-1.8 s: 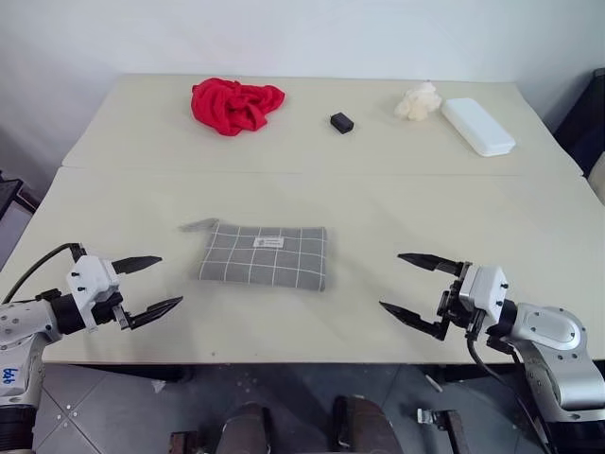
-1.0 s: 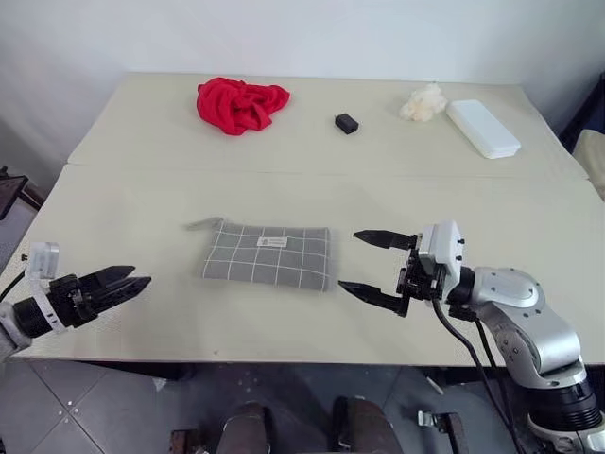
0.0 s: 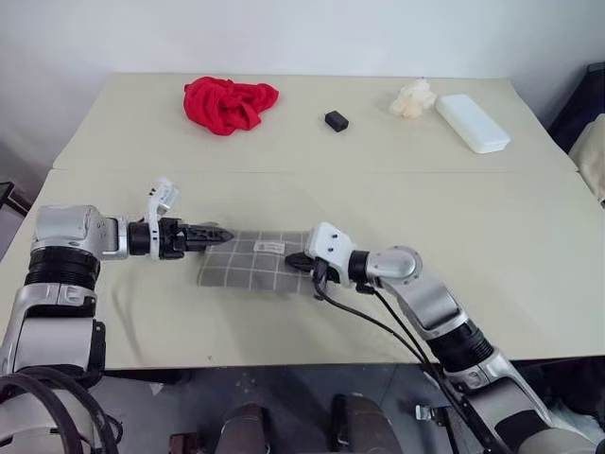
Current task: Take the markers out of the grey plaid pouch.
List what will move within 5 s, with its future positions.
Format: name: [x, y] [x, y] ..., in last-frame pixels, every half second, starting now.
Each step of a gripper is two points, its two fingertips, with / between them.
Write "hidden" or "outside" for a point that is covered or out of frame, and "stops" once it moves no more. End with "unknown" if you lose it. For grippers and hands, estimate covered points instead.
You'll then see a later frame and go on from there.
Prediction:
grey plaid pouch: [262, 259] [278, 284] [279, 283] [280, 282] [285, 265] [295, 224] [299, 217] [299, 225] stops
left gripper: [223, 228]/[234, 236] [242, 279]/[248, 281] [247, 279]/[252, 280] [251, 278]/[256, 279] [259, 263]/[262, 264] [272, 228]/[274, 232] [282, 222]/[283, 226] [286, 229]/[286, 233] stops
right gripper: [285, 259]/[291, 265] [302, 278]/[307, 280] [304, 279]/[308, 281] [306, 280]/[310, 282] [312, 261]/[311, 271] [326, 213]/[313, 241] [309, 205]/[289, 234] [285, 214]/[273, 229] [275, 198]/[275, 201] [276, 221]/[267, 230] [277, 231]/[264, 243]

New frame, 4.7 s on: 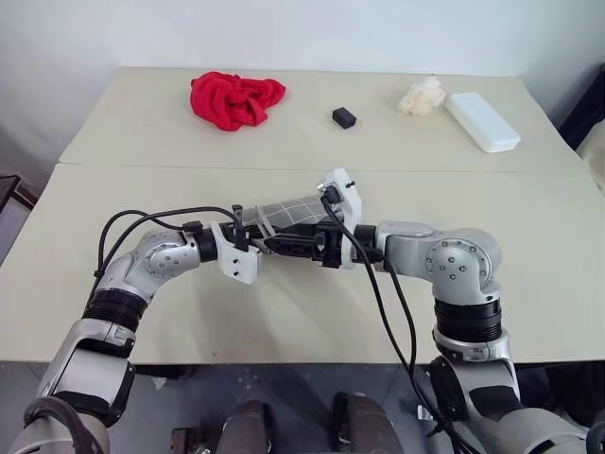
grey plaid pouch: [297, 223] [296, 223] [295, 223] [295, 222] [298, 223] [307, 228] [324, 258] [318, 252] [290, 259] [295, 238] [312, 225]
left gripper: [283, 229]/[283, 234] [282, 229]/[282, 234] [281, 229]/[281, 234] [281, 229]/[281, 234] [280, 229]/[280, 234] [282, 236]/[283, 239] [285, 254]/[287, 257] [274, 241]/[278, 242] [259, 260]/[264, 261] [262, 228]/[266, 230] [269, 199]/[272, 203]
right gripper: [277, 231]/[264, 242] [276, 232]/[263, 243] [276, 233]/[263, 243] [271, 236]/[259, 246] [263, 236]/[261, 239] [289, 202]/[288, 205] [302, 186]/[301, 189] [316, 190]/[313, 194] [301, 174]/[297, 181] [303, 200]/[296, 217] [289, 196]/[269, 212]

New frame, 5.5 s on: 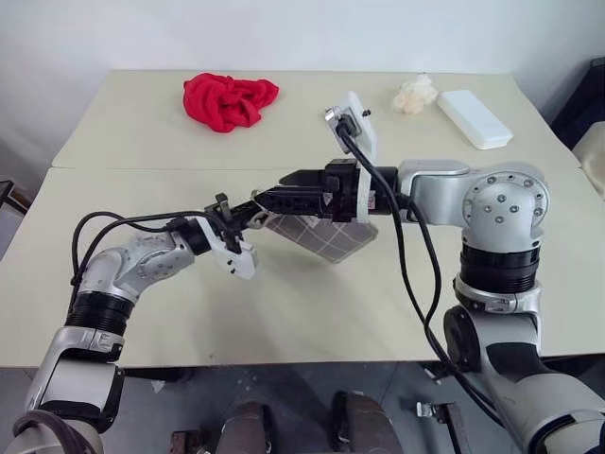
grey plaid pouch: [317, 223] [319, 223] [318, 223] [310, 214] [297, 214] [274, 228] [286, 230] [303, 232] [320, 237] [320, 242] [320, 249]
left gripper: [271, 199]/[274, 203] [274, 204]/[277, 209] [272, 204]/[275, 209] [268, 203]/[270, 208] [267, 219]/[270, 220] [246, 235]/[250, 236] [255, 236]/[259, 238] [269, 234]/[272, 237] [285, 238]/[288, 241] [287, 244]/[290, 247] [292, 249]/[294, 252]
right gripper: [279, 181]/[252, 198] [268, 196]/[238, 214] [253, 205]/[251, 208] [281, 163]/[279, 166] [325, 149]/[323, 152] [382, 166]/[380, 169] [394, 174]/[388, 188] [375, 192]/[371, 205] [338, 209]/[337, 212] [331, 221]/[330, 224] [319, 236]/[318, 239]

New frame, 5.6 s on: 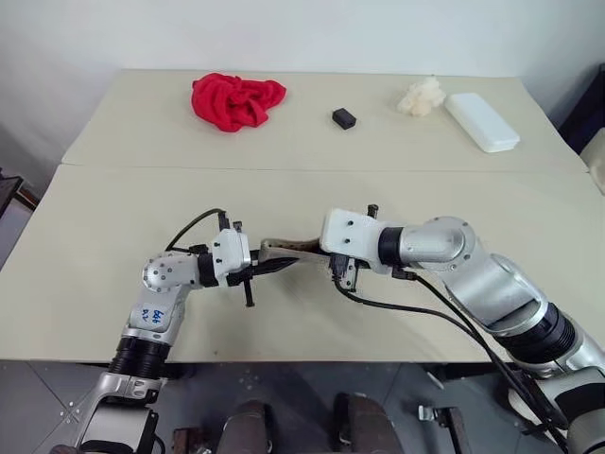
grey plaid pouch: [320, 258] [312, 261] [301, 259] [302, 257] [306, 255] [308, 253] [310, 251] [308, 247] [308, 246] [305, 246] [300, 245]
left gripper: [297, 254]/[300, 258] [286, 268]/[288, 272] [278, 274]/[280, 277] [278, 272]/[281, 275] [279, 268]/[282, 271] [280, 265]/[283, 268] [282, 261]/[285, 264] [283, 258]/[285, 261] [282, 257]/[285, 260] [280, 260]/[283, 263] [278, 264]/[280, 267]
right gripper: [304, 254]/[304, 258] [298, 257]/[300, 267] [287, 261]/[289, 270] [289, 262]/[290, 269] [298, 253]/[299, 266] [309, 238]/[308, 264] [320, 222]/[317, 262] [303, 198]/[299, 221] [327, 235]/[326, 238] [303, 248]/[303, 255] [290, 249]/[293, 262]

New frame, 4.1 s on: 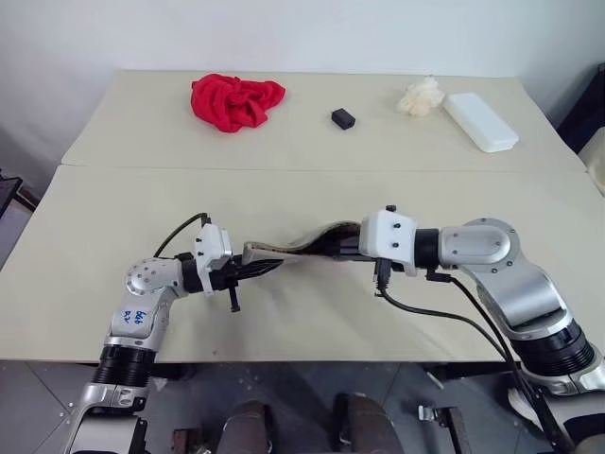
grey plaid pouch: [308, 247] [304, 246] [300, 245] [300, 240] [304, 233] [303, 232] [303, 237] [307, 244] [314, 251] [320, 258] [318, 265]
black marker with red ends: hidden hidden hidden hidden hidden [302, 240] [360, 211] [413, 212] [442, 244] [472, 275] hidden
left gripper: [282, 257]/[285, 260] [280, 261]/[282, 264] [278, 264]/[280, 268] [274, 257]/[277, 261] [273, 249]/[276, 252] [275, 248]/[278, 251] [275, 252]/[278, 254] [277, 256]/[280, 259] [282, 260]/[285, 263] [286, 264]/[289, 267] [290, 271]/[292, 274]
right gripper: [313, 246]/[312, 250] [300, 248]/[301, 257] [288, 250]/[291, 264] [287, 248]/[290, 261] [293, 237]/[295, 247] [297, 230]/[299, 238] [356, 203]/[355, 213] [384, 196]/[382, 207] [372, 213]/[370, 221] [359, 230]/[358, 235] [323, 257]/[322, 262]

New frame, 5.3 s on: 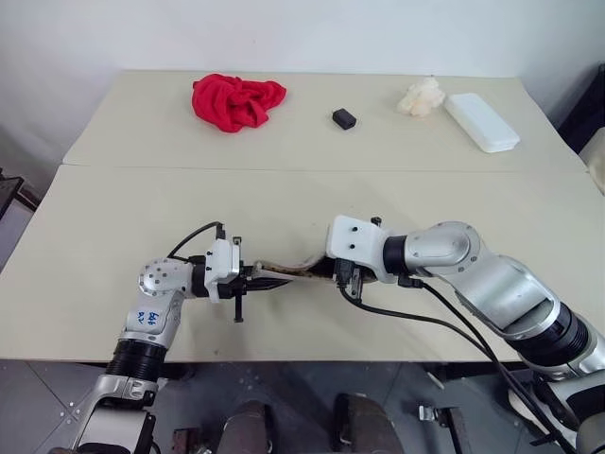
grey plaid pouch: [317, 270] [302, 261] [302, 259] [302, 256] [318, 259] [321, 261] [322, 265] [327, 256] [321, 256] [321, 265] [306, 262]
left gripper: [291, 276]/[293, 280] [284, 275]/[285, 279] [286, 277]/[288, 281] [283, 275]/[285, 279] [291, 278]/[292, 283] [293, 280]/[294, 285] [295, 284]/[297, 288] [296, 264]/[298, 268] [290, 260]/[292, 264] [288, 274]/[290, 278] [268, 280]/[269, 284]
right gripper: [307, 269]/[307, 273] [284, 259]/[285, 273] [278, 262]/[283, 278] [278, 262]/[285, 279] [298, 264]/[303, 282] [302, 264]/[308, 282] [303, 268]/[308, 283] [318, 258]/[319, 266] [307, 254]/[307, 262] [307, 266]/[306, 271] [352, 233]/[349, 245]

